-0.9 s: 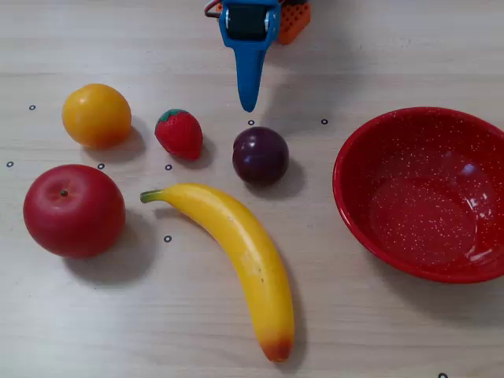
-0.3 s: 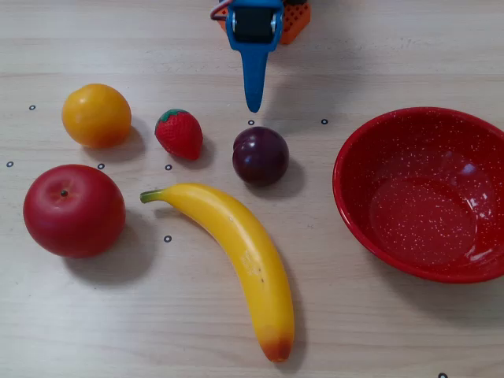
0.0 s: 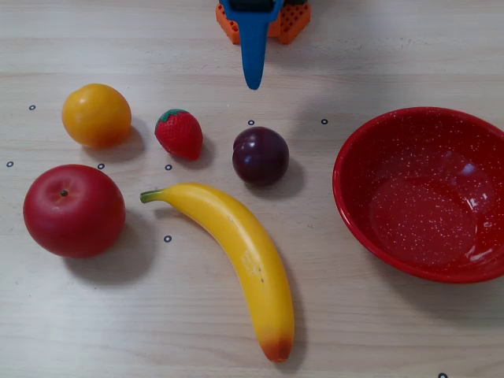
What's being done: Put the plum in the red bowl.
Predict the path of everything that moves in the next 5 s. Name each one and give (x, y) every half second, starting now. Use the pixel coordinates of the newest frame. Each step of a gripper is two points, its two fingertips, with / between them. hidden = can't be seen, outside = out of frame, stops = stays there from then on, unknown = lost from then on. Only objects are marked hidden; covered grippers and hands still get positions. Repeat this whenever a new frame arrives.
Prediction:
dark purple plum: (261, 156) (261, 156) (261, 156) (261, 156) (261, 156) (261, 162) (261, 148) (257, 111) (360, 78) (437, 99) (443, 165)
blue robot gripper: (254, 87)/(254, 85) (258, 121)/(257, 105) (261, 154)/(260, 125) (265, 187)/(263, 145) (273, 205)/(268, 146) (258, 217)/(255, 154) (258, 193)/(255, 140) (252, 154)/(251, 105) (371, 122)/(331, 76) (462, 138)/(398, 94) (472, 166)/(414, 125)

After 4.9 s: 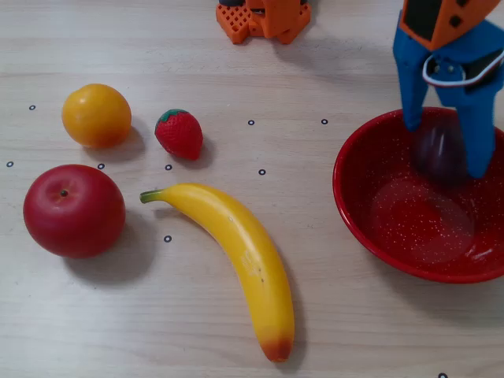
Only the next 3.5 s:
dark purple plum: (444, 153) (439, 215) (416, 220) (415, 224) (413, 225) (406, 219) (403, 216) (402, 214)
blue robot gripper: (477, 175)/(412, 128) (450, 129)/(421, 112) (362, 65)/(355, 60) (284, 18)/(282, 15) (263, 38)/(263, 35) (261, 92)/(261, 87) (260, 114)/(260, 107) (260, 113)/(260, 106)

